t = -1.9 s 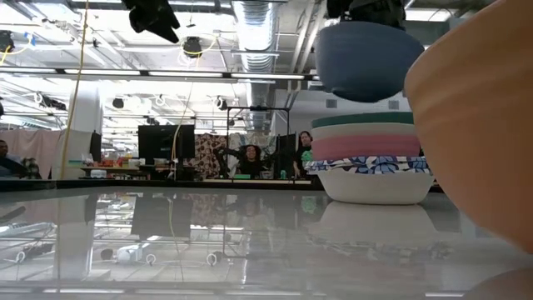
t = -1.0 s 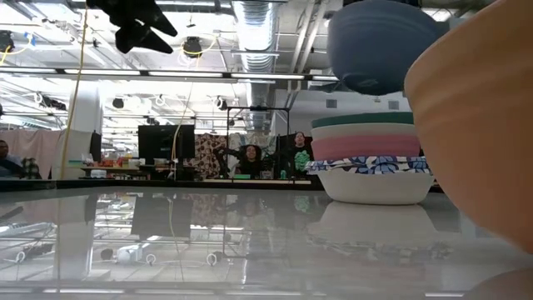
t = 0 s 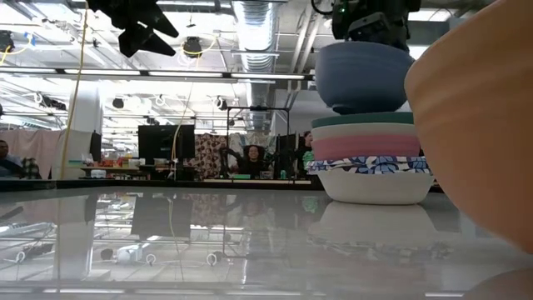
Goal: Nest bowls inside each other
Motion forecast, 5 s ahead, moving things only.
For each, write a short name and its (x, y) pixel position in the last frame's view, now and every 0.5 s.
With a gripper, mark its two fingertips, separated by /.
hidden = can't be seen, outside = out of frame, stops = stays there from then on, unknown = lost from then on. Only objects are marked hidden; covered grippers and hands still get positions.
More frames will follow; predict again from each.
blue bowl: (368, 79) (371, 94) (367, 110) (366, 130) (366, 127) stops
robot's left gripper: (175, 52)/(179, 36) (172, 70)/(177, 52) (170, 73)/(175, 55) (170, 74)/(175, 56) (170, 74)/(175, 56) (174, 63)/(178, 43) (177, 56)/(179, 35) (135, 47)/(124, 10) outside outside outside
robot's right gripper: (378, 103)/(378, 103) (381, 113)/(381, 113) (377, 122)/(378, 123) (376, 113)/(382, 120) (378, 98)/(387, 111) (356, 38)/(359, 53) (376, 57)/(377, 72) (379, 55)/(381, 69) (382, 60)/(385, 74) (384, 66)/(388, 79) (385, 65)/(389, 79)

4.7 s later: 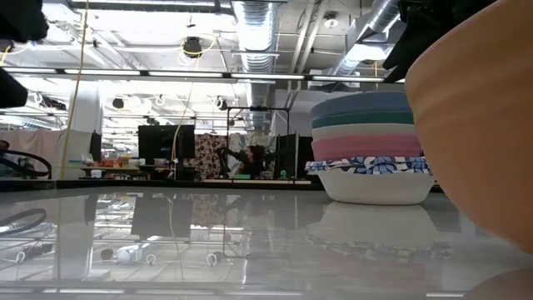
red bowl: hidden hidden (26, 91) (130, 60) (220, 37) (244, 46) (251, 43) (254, 37) (258, 33) (270, 42) (281, 55)
robot's left gripper: outside outside (21, 121)/(21, 121) (174, 66)/(174, 66) (204, 41)/(204, 41) (223, 45)/(223, 45) (227, 39)/(227, 39) (229, 38)/(229, 38) (234, 36)/(234, 36) (243, 40)/(246, 40) (247, 48)/(262, 46)
robot's right gripper: (384, 66)/(388, 79) (385, 64)/(389, 78) (367, 47)/(372, 63) (348, 14)/(352, 29) (343, 16)/(348, 27) (326, 14)/(335, 22) (296, 17)/(307, 21) (283, 15)/(295, 19) (282, 27)/(293, 30) (294, 43)/(295, 43) (303, 59)/(304, 59)

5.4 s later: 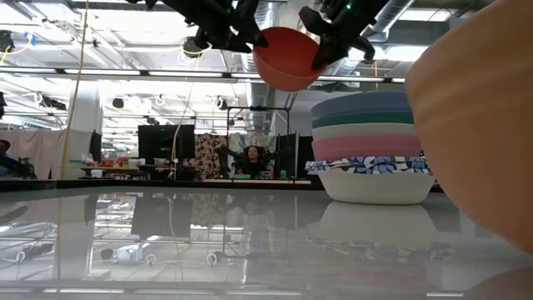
red bowl: (290, 59) (318, 63) (355, 37) (366, 52) (368, 73) (367, 82) (368, 99) (367, 110) stops
robot's left gripper: (248, 51)/(264, 48) (249, 33)/(264, 27) (229, 18)/outside (217, 32)/(224, 13) (213, 38)/(219, 19) (213, 38)/(219, 19) (213, 38)/(219, 19) (210, 41)/(216, 23) (209, 42)/(216, 24) (208, 44)/(214, 26) (205, 47)/(211, 29)
robot's right gripper: (312, 67)/(312, 68) (334, 82)/(334, 82) (367, 68)/(367, 68) (376, 84)/(376, 84) (382, 100)/(382, 100) (380, 103)/(380, 103) (378, 101)/(382, 105) (376, 99)/(382, 107) (374, 98)/(382, 108) (379, 82)/(387, 93) (375, 67)/(381, 77)

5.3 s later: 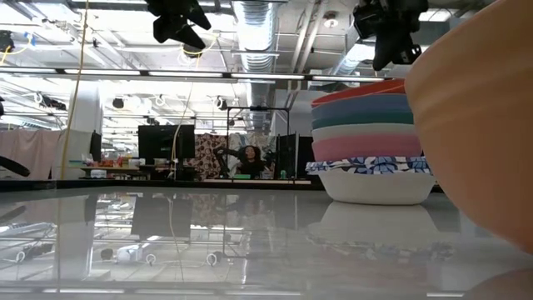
light orange bowl: (512, 123) (512, 123) (512, 123) (512, 123) (512, 123) (512, 123) (512, 123) (512, 123) (513, 122) (520, 116) (526, 109)
robot's left gripper: (205, 47)/(211, 29) (204, 48)/(210, 30) (204, 48)/(210, 30) (204, 48)/(210, 30) (203, 49)/(210, 32) (204, 47)/(210, 29) (204, 46)/(209, 25) (200, 49)/(204, 29) (199, 51)/(202, 32) (199, 58)/(202, 40) (199, 60)/(203, 42)
robot's right gripper: (372, 70)/(373, 71) (355, 68)/(355, 68) (369, 73)/(369, 73) (370, 90)/(370, 90) (364, 76)/(365, 78) (420, 26)/(420, 32) (477, 34)/(477, 41) outside outside outside outside

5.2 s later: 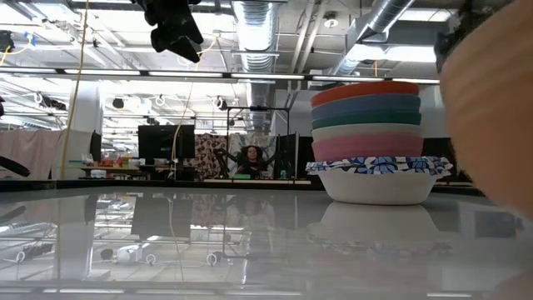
light orange bowl: (529, 107) (510, 40) (425, 0) (373, 25) (371, 56) (372, 56) (375, 56) (370, 73) (364, 90) (366, 95) (367, 94)
robot's right gripper: outside outside (434, 18)/(434, 19) (382, 59)/(383, 59) (380, 80)/(381, 80) (382, 81)/(383, 82) (384, 81)/(385, 82) (384, 79)/(389, 85) (368, 75)/(374, 82) (374, 90)/(380, 97) (382, 80)/(392, 95)

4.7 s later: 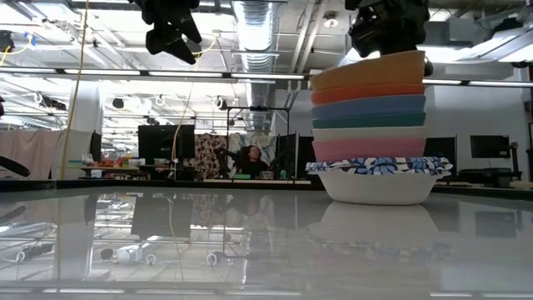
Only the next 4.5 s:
robot's left gripper: (196, 62)/(202, 42) (196, 62)/(202, 43) (195, 62)/(201, 42) (202, 57)/(208, 37) (230, 26)/outside (221, 35)/(236, 15) outside (173, 9)/outside (159, 28)/(164, 4) (160, 61)/(166, 39)
robot's right gripper: (381, 85)/(386, 94) (381, 70)/(391, 87) (387, 57)/(395, 73) (354, 15)/(356, 34) outside outside outside outside outside (427, 9)/(420, 28)

